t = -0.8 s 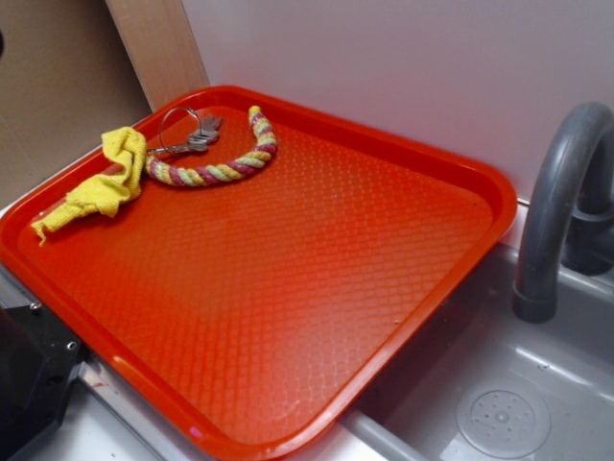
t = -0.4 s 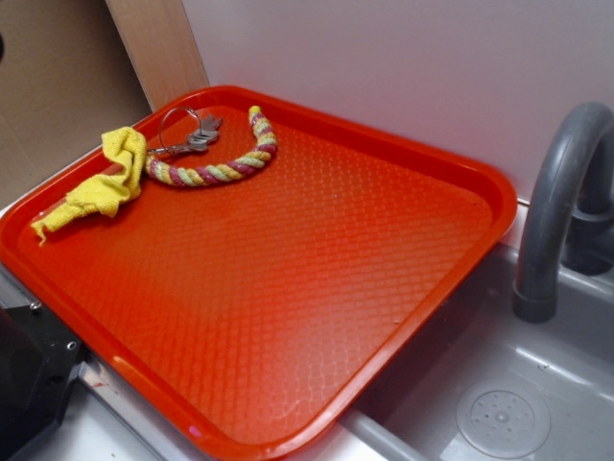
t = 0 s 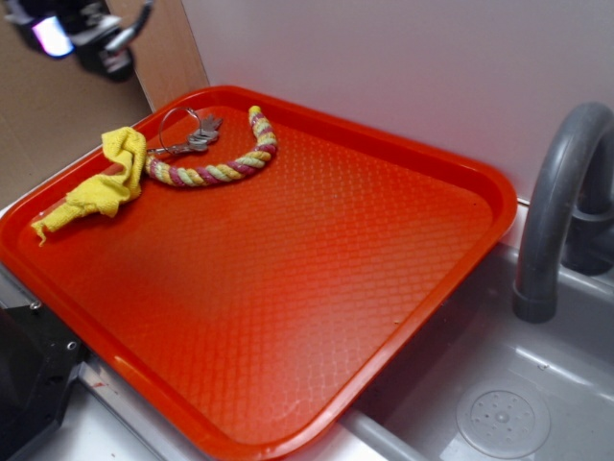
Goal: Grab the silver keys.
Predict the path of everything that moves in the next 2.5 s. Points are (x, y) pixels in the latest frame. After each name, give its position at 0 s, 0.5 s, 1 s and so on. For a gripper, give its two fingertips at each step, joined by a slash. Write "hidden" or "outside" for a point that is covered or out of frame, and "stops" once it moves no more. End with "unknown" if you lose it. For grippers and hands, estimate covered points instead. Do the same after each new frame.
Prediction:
silver keys on a ring: (190, 134) (190, 134) (190, 134) (189, 135) (186, 137) (172, 118)
robot's right gripper: (60, 51)/(107, 69) (120, 41)/(166, 60) (133, 94)/(169, 114) (173, 130)/(201, 147) (180, 140)/(192, 148) (148, 65)/(157, 67)

